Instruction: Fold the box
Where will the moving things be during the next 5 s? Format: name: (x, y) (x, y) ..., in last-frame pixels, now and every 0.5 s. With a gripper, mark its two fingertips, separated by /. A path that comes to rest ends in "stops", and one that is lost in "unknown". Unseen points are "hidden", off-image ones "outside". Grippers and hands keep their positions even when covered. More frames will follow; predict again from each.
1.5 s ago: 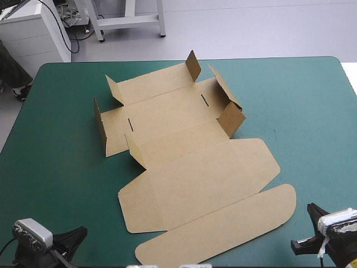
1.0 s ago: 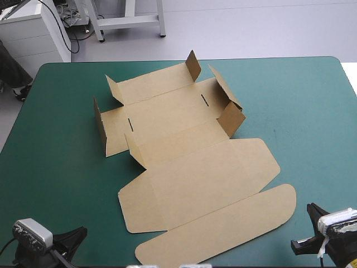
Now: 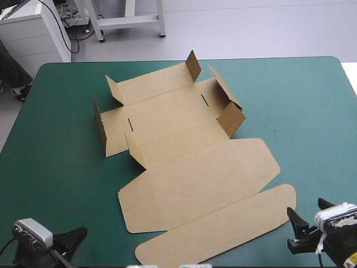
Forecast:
brown cardboard box: (191, 159) (191, 159) (191, 159) (191, 159) (191, 159) (192, 159) (197, 160) (198, 163) (188, 173) (173, 186) (170, 192)
right gripper: (288, 208)/(320, 199) (268, 175)/(294, 167) (248, 143)/(268, 134) (228, 111)/(244, 103) (223, 117)/(240, 109) (221, 121)/(236, 114) (225, 120)/(232, 117) (225, 116)/(227, 114) (206, 118)/(208, 116) (183, 128)/(184, 125) (178, 130)/(180, 124)

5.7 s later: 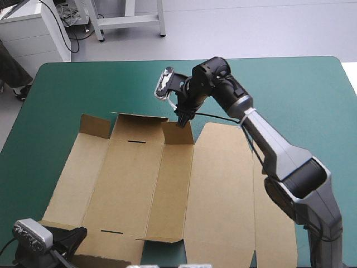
left gripper: (83, 227)/(86, 230) (83, 227)/(86, 230) (83, 227)/(87, 230) (82, 227)/(87, 230) (76, 223)/(88, 229) (63, 216)/(88, 227) (35, 189)/(65, 194) (44, 156)/(69, 162) (57, 147)/(76, 156) (59, 161)/(73, 170) (67, 177)/(74, 184)
right gripper: (180, 122)/(184, 108) (237, 87)/(254, 66) (297, 165)/(301, 162) (288, 194)/(292, 191) (283, 209)/(286, 206) stops

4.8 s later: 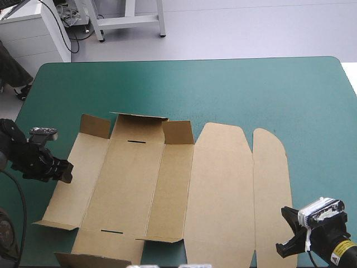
brown cardboard box: (172, 194) (180, 194) (197, 188) (198, 188) (200, 188) (201, 188) (192, 179) (191, 179) (197, 182) (193, 186) (191, 187)
left gripper: (60, 170)/(71, 180) (79, 189)/(82, 191) (99, 180)/(101, 179) (104, 179)/(106, 178) (109, 178)/(111, 177) (111, 180)/(114, 179) (109, 140)/(112, 141) (135, 115)/(136, 118) (161, 115)/(162, 119) (165, 117)/(165, 121) (167, 119)/(167, 123)
right gripper: (282, 209)/(285, 207) (282, 209)/(285, 207) (282, 209)/(285, 207) (281, 209)/(284, 206) (280, 208)/(284, 206) (280, 207)/(283, 205) (279, 207)/(283, 204) (279, 207)/(283, 204) (279, 206)/(283, 204) (280, 204)/(283, 201) (280, 198)/(284, 196)

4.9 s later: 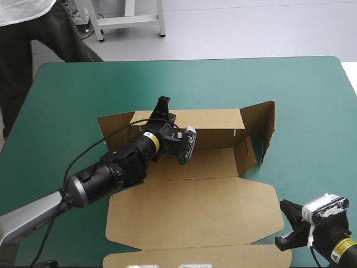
right gripper: (281, 202)/(284, 200) (280, 172)/(283, 170) (279, 143)/(283, 140) (272, 126)/(275, 124) (261, 117)/(264, 116) (251, 115)/(254, 113) (247, 131)/(249, 130) (242, 149)/(244, 147) (237, 147)/(238, 144) (231, 142)/(233, 140) (225, 138)/(228, 136)

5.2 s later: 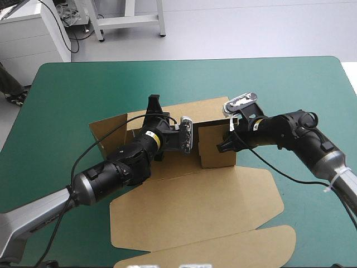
brown cardboard box: (192, 185) (192, 185) (192, 185) (191, 184) (190, 185) (189, 184) (187, 183) (207, 182) (224, 176) (228, 168) (229, 170)
left gripper: (164, 117)/(165, 121) (164, 117)/(165, 121) (164, 117)/(165, 121) (167, 118)/(168, 126) (174, 120)/(176, 138) (176, 121)/(180, 146) (172, 120)/(180, 149) (129, 92)/(146, 114) (93, 85)/(113, 101) (89, 122)/(105, 131) (83, 163)/(93, 168)
right gripper: (224, 137)/(226, 135) (222, 134)/(225, 132) (221, 132)/(227, 129) (220, 129)/(230, 125) (218, 128)/(226, 125) (217, 126)/(224, 124) (217, 123)/(223, 122) (235, 118)/(240, 117) (255, 111)/(259, 110) (256, 105)/(259, 104) (252, 110)/(256, 108)

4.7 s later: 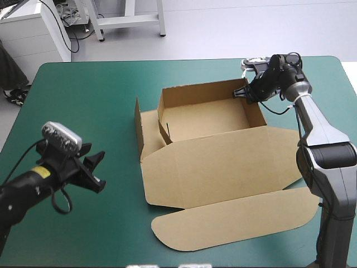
brown cardboard box: (226, 164) (231, 176) (235, 186) (235, 186) (235, 186) (235, 175) (235, 157) (236, 150) (237, 149) (237, 150) (237, 153)
left gripper: (90, 145)/(104, 152) (77, 177)/(85, 181) (67, 203)/(70, 204) (66, 203)/(69, 204) (66, 203)/(69, 204) (66, 203)/(69, 204) (66, 203)/(69, 204) (63, 202)/(71, 205) (63, 197)/(81, 204) (66, 182)/(91, 191) (72, 143)/(96, 148)
right gripper: (250, 102)/(254, 101) (254, 115)/(258, 114) (257, 126)/(263, 124) (265, 108)/(281, 103) (261, 115)/(280, 109) (262, 116)/(277, 110) (276, 97)/(284, 94) (284, 89)/(289, 88) (286, 89)/(291, 87) (286, 90)/(291, 88) (284, 93)/(289, 91)

